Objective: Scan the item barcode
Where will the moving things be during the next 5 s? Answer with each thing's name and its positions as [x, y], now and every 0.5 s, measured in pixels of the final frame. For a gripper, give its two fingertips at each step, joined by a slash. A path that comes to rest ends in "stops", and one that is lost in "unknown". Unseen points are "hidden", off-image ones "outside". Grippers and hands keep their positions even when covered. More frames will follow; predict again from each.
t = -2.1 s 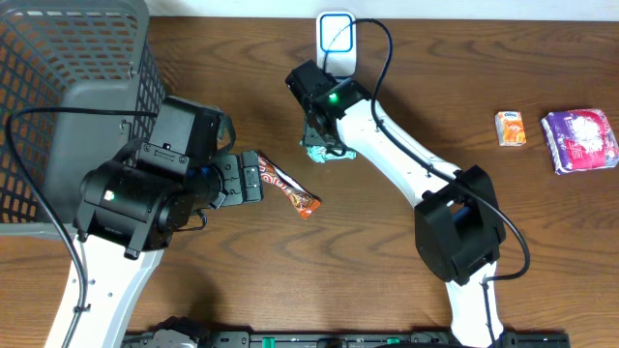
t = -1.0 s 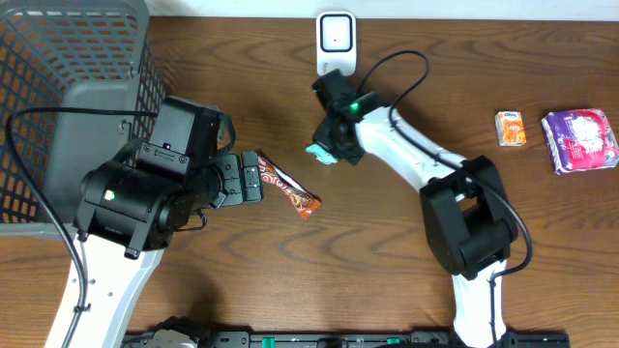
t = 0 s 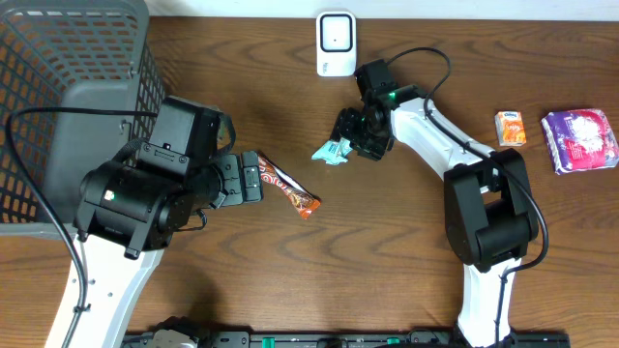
teal snack packet: [334, 150] [330, 149] [326, 147] [322, 146] [321, 141] [318, 129] [325, 90] [343, 36] [350, 24] [334, 35] [327, 25]
robot's right gripper: [333, 138]/[358, 151] [338, 147]/[338, 147] [319, 137]/[319, 137] [320, 144]/[320, 144] [319, 141]/[319, 141] [317, 135]/[317, 135] [316, 92]/[316, 92] [344, 28]/[344, 28] [346, 27]/[346, 27] [330, 41]/[330, 41] [326, 29]/[326, 29]

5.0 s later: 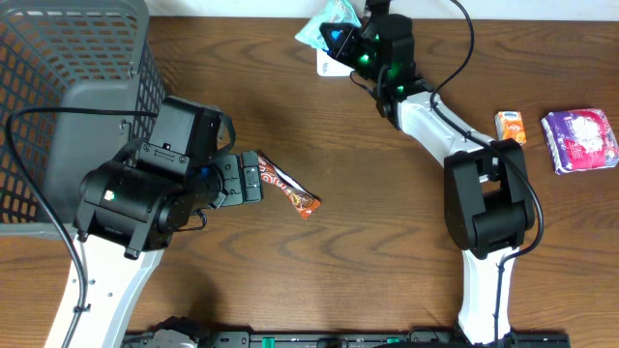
teal snack packet: [327, 25] [334, 37] [435, 61] [528, 110] [533, 119] stops
red candy bar: [285, 185] [285, 185] [285, 185] [285, 185] [285, 185] [285, 185] [285, 185] [285, 185] [286, 176] [298, 128] [333, 52]
robot's right gripper: [326, 29]/[326, 29] [331, 40]/[331, 40] [447, 52]/[447, 52] [530, 87]/[567, 117] [414, 90]/[445, 105] [290, 151]/[316, 138] [277, 184]/[299, 169] [275, 192]/[294, 174] [284, 187]/[289, 182] [295, 115]/[295, 115] [338, 38]/[338, 38]

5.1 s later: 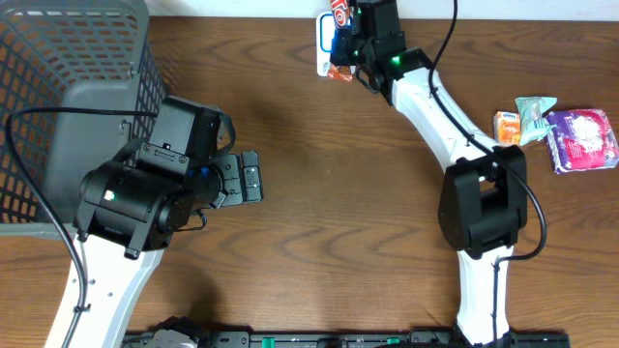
red candy bar: [339, 37] [385, 43] [502, 79] [525, 148] stops
robot's right gripper: [339, 36]/[339, 36] [381, 48]/[381, 48] [508, 88]/[508, 88] [514, 114]/[561, 116] [536, 70]/[597, 85] [486, 154]/[547, 163] [474, 224]/[534, 234] [474, 211]/[535, 218] [443, 214]/[500, 205] [432, 201]/[487, 187] [435, 196]/[490, 185]

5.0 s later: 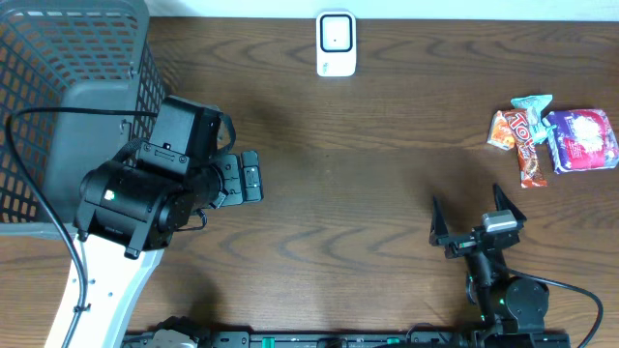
robot's left gripper: [197, 180]/[254, 173] [197, 180]/[254, 173] [197, 180]/[254, 173] [197, 180]/[254, 173] [195, 183]/[253, 179] [183, 194]/[236, 196] [162, 213]/[215, 214] [164, 193]/[216, 197] [169, 192]/[220, 197] [165, 196]/[216, 199] [161, 197]/[212, 198]

